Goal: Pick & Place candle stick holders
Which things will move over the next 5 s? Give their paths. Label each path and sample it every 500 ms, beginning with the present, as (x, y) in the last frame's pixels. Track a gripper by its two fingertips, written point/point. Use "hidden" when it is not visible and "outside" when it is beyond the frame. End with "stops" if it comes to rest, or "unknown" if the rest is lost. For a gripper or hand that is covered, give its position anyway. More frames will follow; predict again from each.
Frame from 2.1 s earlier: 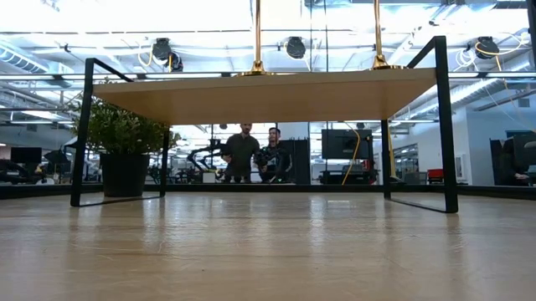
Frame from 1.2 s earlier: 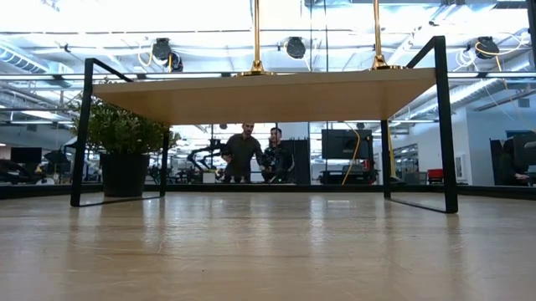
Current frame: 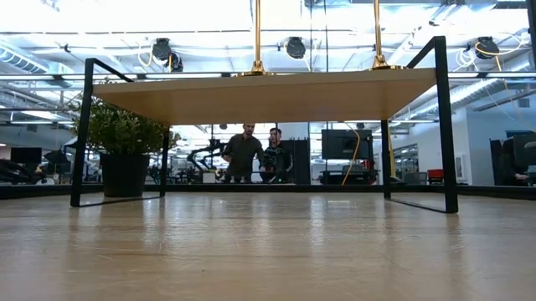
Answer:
short gold candlestick holder: hidden hidden hidden (178, 15) (174, 27) (172, 37) (173, 46) stops
robot's left gripper: outside outside outside outside (185, 28)/(186, 28) (180, 51)/(181, 51) (183, 56)/(184, 55) (183, 55)/(185, 54) (183, 57)/(185, 56) (183, 61)/(186, 60) (181, 70)/(185, 68)

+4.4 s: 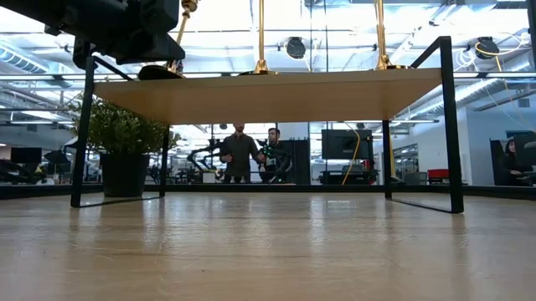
robot's left gripper: (183, 60)/(185, 59) (181, 70)/(185, 69) (177, 60)/(181, 59) (173, 69)/(182, 65) (168, 63)/(184, 55) (170, 52)/(185, 45) (161, 49)/(176, 43) (146, 38)/(159, 30) (106, 29)/(117, 15) (25, 9)/outside outside

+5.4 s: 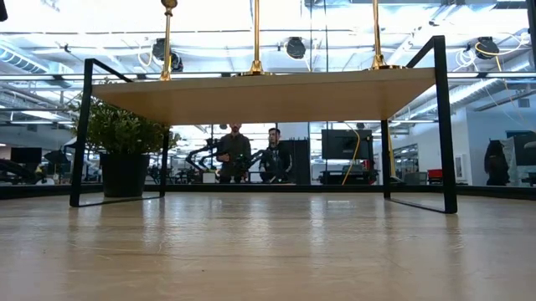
short gold candlestick holder: (167, 43) (167, 43) (167, 43) (167, 43) (168, 43) (168, 43) (168, 43) (169, 43) (173, 43) (181, 42) (183, 42)
wooden shelf with black frame: (264, 112) (264, 112) (264, 112) (264, 112) (263, 113) (263, 113) (263, 114) (263, 114) (270, 114) (280, 114) (281, 114)
tall gold candlestick holder: (256, 42) (256, 42) (256, 42) (256, 42) (257, 42) (257, 43) (257, 43) (258, 43) (265, 43) (275, 42) (276, 42)
tall gold candlestick holder: (379, 40) (379, 40) (379, 40) (379, 40) (378, 41) (377, 42) (377, 42) (377, 42) (384, 42) (393, 42) (394, 42)
robot's left gripper: outside outside outside outside (26, 132)/(26, 132) (58, 135)/(58, 135) (74, 133)/(74, 133) (83, 131)/(83, 131) (89, 128)/(89, 128) (102, 128)/(102, 128) (105, 127)/(105, 127)
robot's right gripper: outside outside outside (387, 3)/(387, 3) (377, 20)/(377, 20) (389, 8)/(389, 8) (390, 19)/(390, 19) (390, 18)/(390, 18) (390, 17)/(390, 17) (397, 20)/(397, 20) (409, 49)/(409, 49)

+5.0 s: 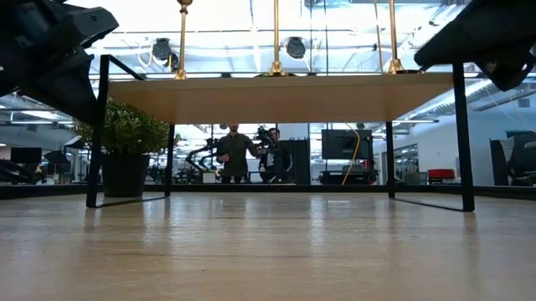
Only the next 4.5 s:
wooden shelf with black frame: (281, 114) (284, 113) (287, 113) (289, 113) stops
tall gold candlestick holder: (276, 42) (280, 41) (283, 41) (286, 41) (289, 41) stops
tall gold candlestick holder: (394, 42) (398, 42) (401, 43) (404, 43) (407, 43) stops
robot's left gripper: (105, 127)/(105, 127) (108, 125)/(108, 125) (111, 121)/(111, 121) (113, 120)/(113, 120) (119, 116)/(119, 116) (111, 112)/(111, 112) (102, 68)/(102, 68) (110, 43)/(110, 43) (102, 31)/(102, 31) (77, 31)/(77, 31)
robot's right gripper: (409, 49)/(409, 49) (420, 58)/(420, 58) (434, 80)/(434, 80) (445, 95)/(445, 95) (452, 102)/(452, 102) (457, 101)/(457, 101) (449, 72)/(449, 72) outside outside outside

